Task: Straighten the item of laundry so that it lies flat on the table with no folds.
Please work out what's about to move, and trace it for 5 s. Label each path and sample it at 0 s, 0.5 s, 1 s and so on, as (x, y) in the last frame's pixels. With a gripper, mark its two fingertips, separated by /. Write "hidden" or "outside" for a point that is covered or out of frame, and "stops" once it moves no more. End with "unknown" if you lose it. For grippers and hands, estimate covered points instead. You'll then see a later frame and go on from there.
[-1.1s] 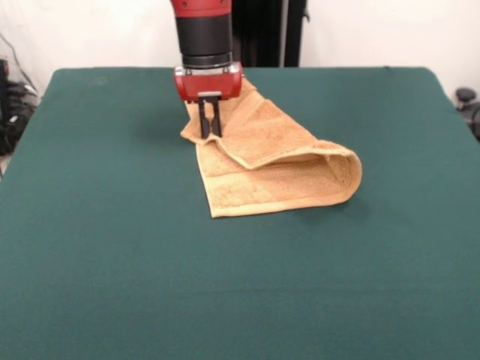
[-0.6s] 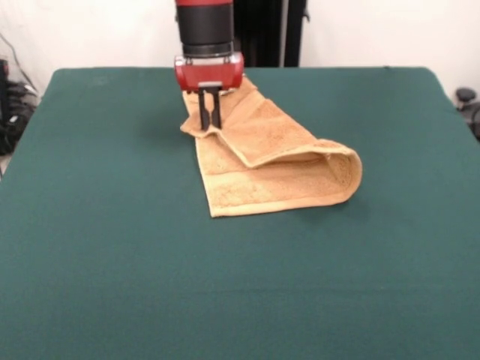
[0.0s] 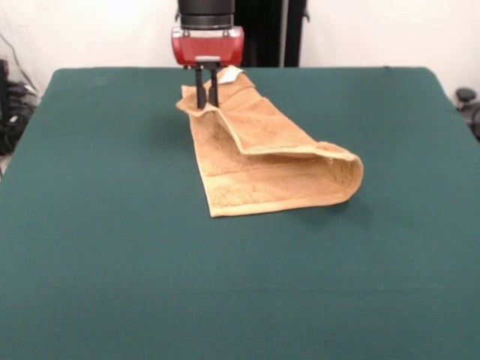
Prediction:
orange towel: (263, 152) (267, 151) (273, 149) (275, 148) (275, 147) (281, 142) (290, 133) (293, 134) (294, 135) stops
gripper: (212, 109)/(212, 109) (220, 109)/(220, 109) (267, 110)/(267, 110) (285, 107)/(285, 107) (283, 104)/(283, 104) (279, 65)/(279, 65) (293, 45)/(293, 45) (307, 50)/(307, 50) (311, 56)/(311, 56) (319, 61)/(319, 61) (323, 70)/(323, 70)

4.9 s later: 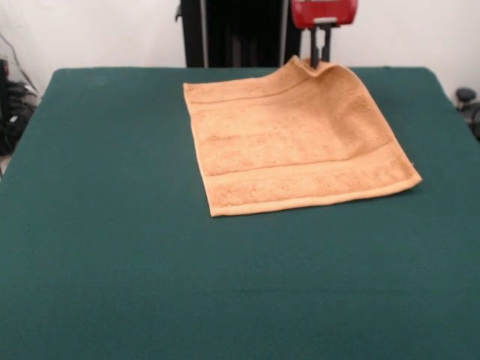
gripper: (323, 68)/(323, 68) (326, 73)/(326, 73) (327, 74)/(327, 74) (326, 72)/(326, 72) (333, 71)/(319, 71) (338, 67)/(315, 68) (338, 65)/(315, 66) (330, 34)/(306, 34) outside outside outside

